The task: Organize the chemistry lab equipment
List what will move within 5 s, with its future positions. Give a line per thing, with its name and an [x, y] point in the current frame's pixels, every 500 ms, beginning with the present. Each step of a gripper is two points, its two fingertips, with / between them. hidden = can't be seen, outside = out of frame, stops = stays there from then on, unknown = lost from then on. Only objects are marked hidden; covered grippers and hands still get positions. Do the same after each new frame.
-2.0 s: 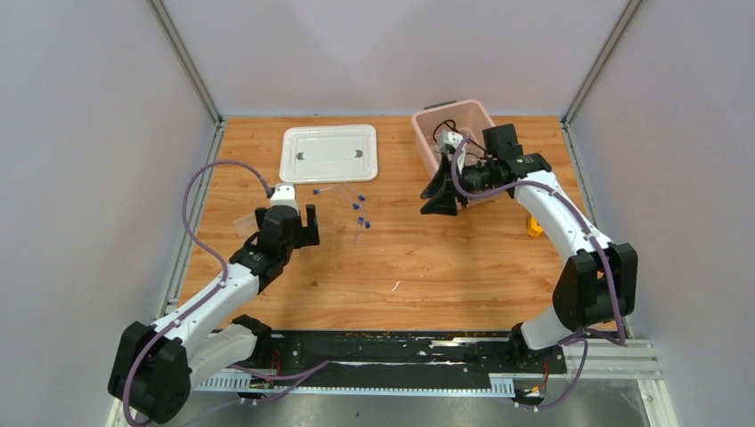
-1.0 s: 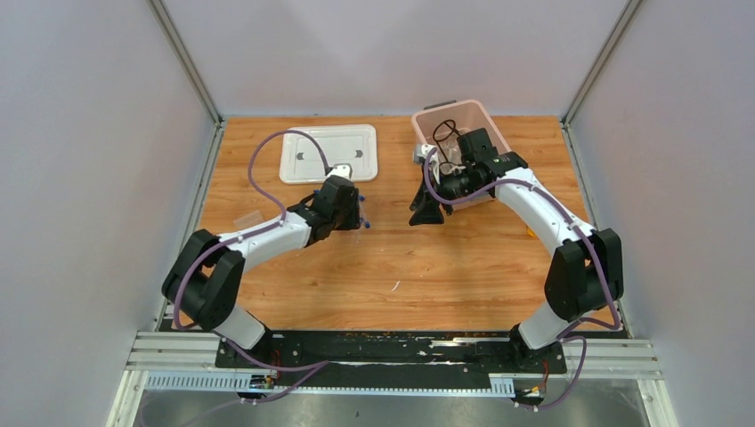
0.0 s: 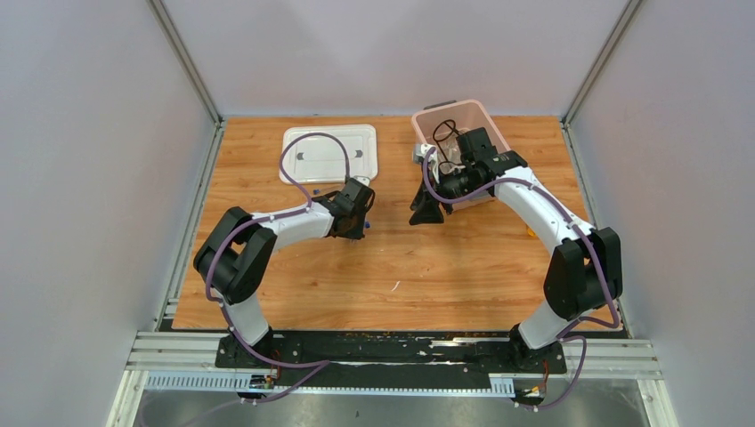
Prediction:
blue-capped test tube: [359, 230] hidden hidden [352, 207] [361, 198] [366, 200] [366, 201] [367, 207] [368, 215] [365, 217] [359, 219]
robot's left gripper: [352, 233]/[358, 234] [348, 233]/[350, 233] [343, 229]/[346, 229] [352, 212]/[354, 212] [364, 202]/[365, 201] [369, 204]/[370, 204] [369, 205]/[371, 205] [346, 202]/[363, 202] [362, 208]/[372, 210] [359, 211]/[365, 212] [361, 214]/[361, 214]
robot's right gripper: [410, 222]/[410, 209] [410, 222]/[410, 210] [408, 223]/[408, 210] [383, 230]/[383, 220] [367, 227]/[368, 220] [365, 222]/[366, 219] [366, 220]/[366, 219] [367, 226]/[368, 225] [366, 241]/[366, 239] stops

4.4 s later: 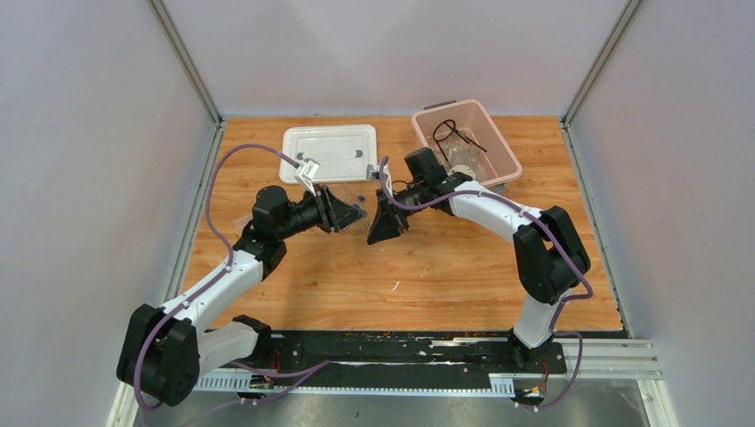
blue-capped test tube: [366, 217] [360, 219] [321, 223] hidden hidden hidden hidden hidden hidden hidden hidden
robot's left gripper: [359, 210]/[365, 212] [362, 213]/[362, 213] [323, 208]/[323, 208] [263, 201]/[263, 201] [247, 196]/[247, 196] stops

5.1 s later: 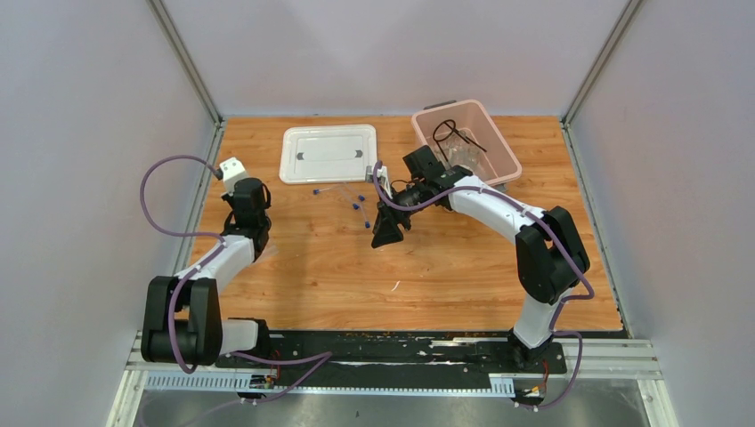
robot's left gripper: [245, 196]/[245, 196] [244, 200]/[244, 200] [234, 203]/[234, 203] [235, 197]/[235, 197] [230, 188]/[230, 188] [220, 186]/[220, 186] stops
robot's right gripper: [372, 245]/[372, 234] [372, 245]/[372, 234] [372, 245]/[372, 234] [369, 242]/[369, 231] [311, 231]/[315, 226] [276, 232]/[282, 231] [267, 236]/[273, 237] [262, 240]/[266, 241] [262, 237]/[262, 238] [260, 239]/[265, 237] [257, 242]/[259, 240]

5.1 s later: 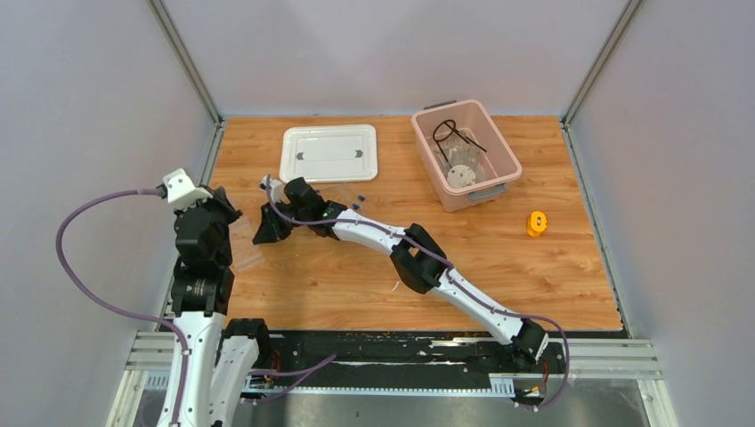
clear plastic test tube rack: [244, 243] [269, 239] [301, 233] [312, 234] [312, 234] [311, 234] [311, 235] [311, 237] [317, 240] [322, 243] [324, 246]
robot's right gripper: [258, 241]/[259, 240] [283, 229]/[284, 229] [322, 229]/[324, 227] [319, 236]/[332, 213] [301, 232]/[322, 209] [303, 242]/[326, 220] [302, 243]/[323, 222] [303, 252]/[325, 229] [315, 246]/[322, 235] [331, 234]/[334, 226] [324, 260]/[326, 239]

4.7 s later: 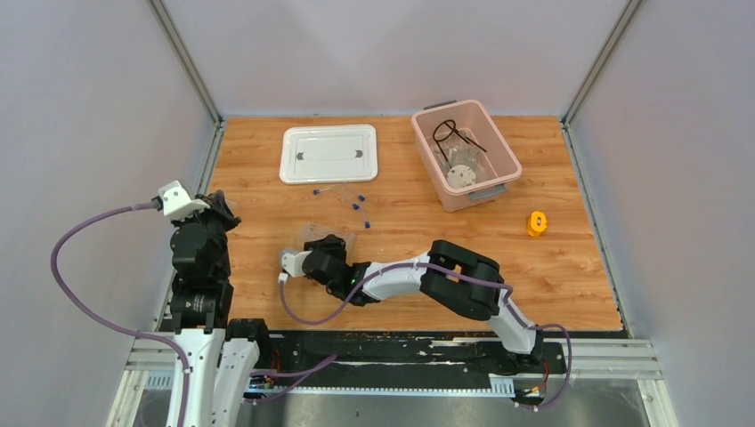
blue-capped test tube: [231, 205] [231, 205] [231, 205] hidden hidden hidden hidden hidden hidden hidden [307, 232]
robot's left gripper: [216, 192]/[216, 192] [216, 192]/[216, 192] [215, 193]/[215, 193] [243, 191]/[243, 191] [267, 202]/[267, 202] [301, 210]/[301, 210] [304, 209]/[304, 209] [305, 209]/[305, 209] [308, 213]/[308, 213] [305, 220]/[309, 220] [281, 205]/[312, 204]
robot's right gripper: [329, 247]/[331, 236] [320, 263]/[323, 238] [318, 278]/[323, 253] [353, 246]/[354, 223] [342, 270]/[345, 242] [359, 254]/[361, 228] stops

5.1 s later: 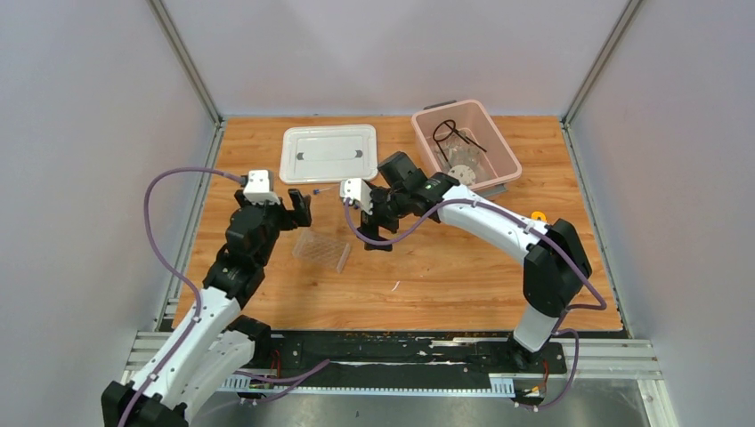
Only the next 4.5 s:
blue-capped test tube: hidden [365, 213] [365, 213] [365, 213] [365, 213] [367, 210] [369, 208] [375, 212] [376, 230] [375, 243]
robot's left gripper: [274, 197]/[308, 196] [273, 177]/[309, 185] [263, 198]/[300, 207] [266, 199]/[302, 208] [266, 199]/[302, 208] [267, 199]/[302, 208] [272, 199]/[307, 211] [310, 205]/[336, 215] [343, 230]/[354, 231] [356, 232]/[361, 233]
robot's right gripper: [366, 248]/[367, 215] [364, 214]/[374, 194] [367, 213]/[376, 207] [360, 216]/[370, 210] [363, 219]/[371, 214] [370, 214]/[372, 213] [368, 215]/[370, 213] [380, 214]/[382, 212] [379, 235]/[379, 232] [378, 248]/[378, 244]

